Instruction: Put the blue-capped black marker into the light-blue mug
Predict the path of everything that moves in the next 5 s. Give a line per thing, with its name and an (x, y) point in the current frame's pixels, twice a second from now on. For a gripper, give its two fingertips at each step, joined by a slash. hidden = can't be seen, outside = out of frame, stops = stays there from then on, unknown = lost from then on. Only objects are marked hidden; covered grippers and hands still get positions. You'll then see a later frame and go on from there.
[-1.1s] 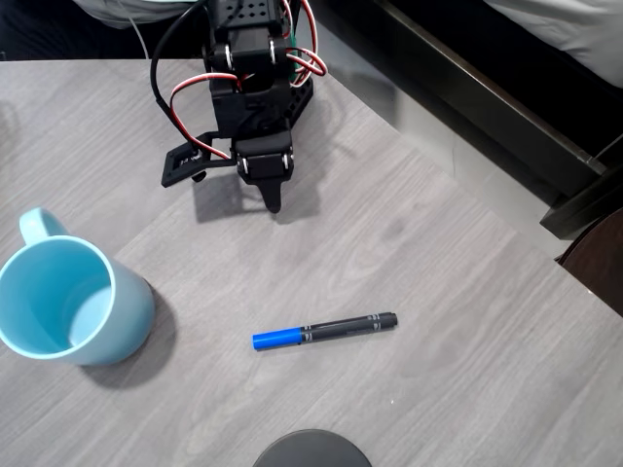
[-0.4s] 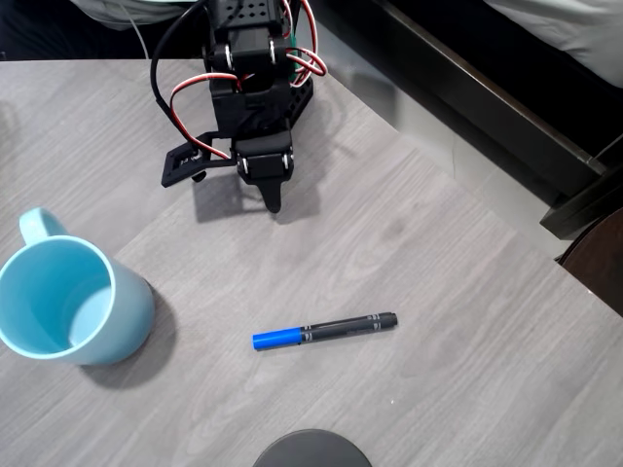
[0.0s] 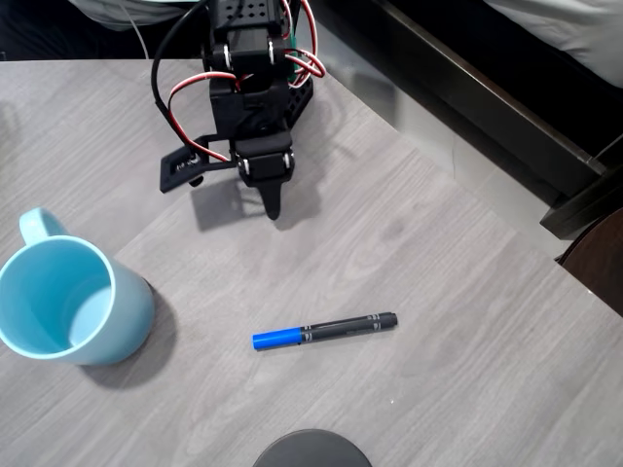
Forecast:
blue-capped black marker: (325, 331) (325, 331) (325, 331) (325, 331) (325, 331) (295, 332) (254, 334) (213, 336) (88, 285) (80, 306) (73, 326)
gripper: (273, 215)/(274, 217) (273, 220)/(273, 220) (334, 269)/(334, 269) (333, 307)/(334, 326) (346, 307)/(349, 326) (371, 317)/(375, 331) (365, 326)/(367, 336) (280, 348)/(274, 359) (131, 319)/(114, 326) (97, 350)/(76, 353) (83, 409)/(63, 412)

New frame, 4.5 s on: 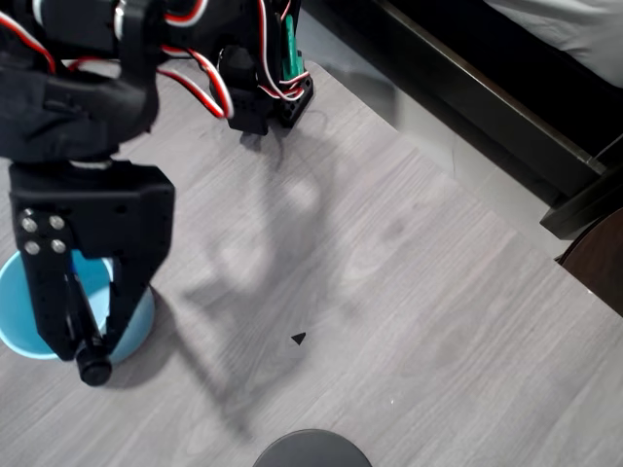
blue-capped black marker: (80, 307) (72, 328) (65, 348) (60, 360) hidden (64, 313) stops
gripper: (98, 353)/(77, 356) (85, 412)/(65, 415) (83, 423)/(64, 427) (82, 411)/outside (121, 394)/(60, 414) (288, 274)/(288, 274) (300, 242)/(300, 242) (293, 238)/(293, 238) (290, 234)/(290, 234) (281, 225)/(281, 225) (270, 211)/(270, 211)

